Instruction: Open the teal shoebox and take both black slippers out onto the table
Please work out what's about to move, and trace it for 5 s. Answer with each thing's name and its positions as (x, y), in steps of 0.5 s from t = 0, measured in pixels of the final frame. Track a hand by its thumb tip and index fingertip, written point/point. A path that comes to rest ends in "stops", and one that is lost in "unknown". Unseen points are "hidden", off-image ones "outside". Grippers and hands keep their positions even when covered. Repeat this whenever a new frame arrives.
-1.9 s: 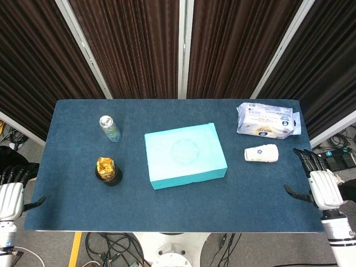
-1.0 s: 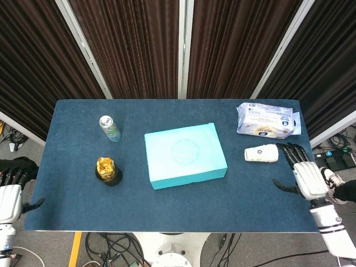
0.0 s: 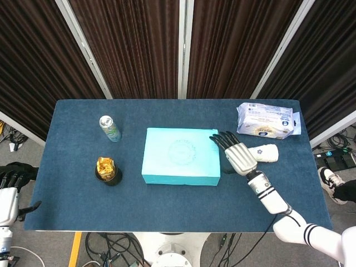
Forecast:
teal shoebox: (181, 156) (181, 157) (181, 157) (180, 157) (177, 157) (177, 155) (184, 143) (186, 130) (185, 135) stops
left robot hand: (41, 201)/(22, 176) (40, 202)/(21, 177) (39, 204)/(19, 179) (37, 205)/(17, 181) (39, 204)/(19, 179) (40, 203)/(22, 178) (41, 203)/(23, 177) (40, 204)/(22, 178) (42, 203)/(24, 177) (41, 204)/(23, 178) (40, 206)/(21, 180)
right robot hand: (222, 170)/(210, 137) (216, 189)/(202, 159) (225, 168)/(212, 138) (221, 160)/(207, 136) (216, 163)/(204, 147) (218, 160)/(212, 145) (228, 144)/(231, 127) (222, 116)/(236, 103) (226, 119)/(246, 94) (212, 149)/(212, 116) (203, 166)/(193, 139)

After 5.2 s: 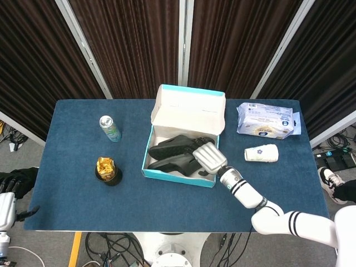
teal shoebox: (184, 136) (184, 136) (184, 136) (184, 136) (184, 136) (184, 137) (183, 141) (181, 146) (181, 146) (181, 146) (181, 137)
black slipper: (182, 162) (182, 163) (181, 164) (182, 166) (180, 164) (180, 158) (180, 157) (179, 161) (169, 206) (166, 220) (165, 205)
black slipper: (181, 146) (181, 146) (181, 147) (181, 147) (180, 147) (181, 148) (180, 152) (179, 158) (179, 159) (179, 159) (179, 149)
right robot hand: (199, 173)/(185, 149) (191, 174)/(181, 149) (189, 174)/(180, 152) (188, 176)/(180, 155) (187, 174)/(179, 155) (191, 168)/(183, 147) (193, 166)/(186, 145) (193, 168)/(185, 149) (187, 211)/(176, 191) (183, 224)/(170, 203) (180, 209)/(167, 191)

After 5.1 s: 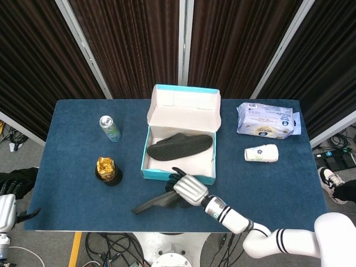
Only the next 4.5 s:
black slipper: (165, 201) (163, 187) stops
black slipper: (179, 147) (179, 142) (179, 142) (179, 142) (179, 143) (179, 142) (180, 144) (181, 142) (196, 145) (220, 166)
right robot hand: (179, 205)/(166, 187) (185, 198)/(164, 169) (187, 162)/(170, 133) (174, 152)/(162, 130) (173, 155)/(161, 137) (170, 152)/(159, 133) (169, 155)/(157, 136) (173, 152)/(158, 133) (194, 155)/(179, 134) (219, 175)/(205, 156)

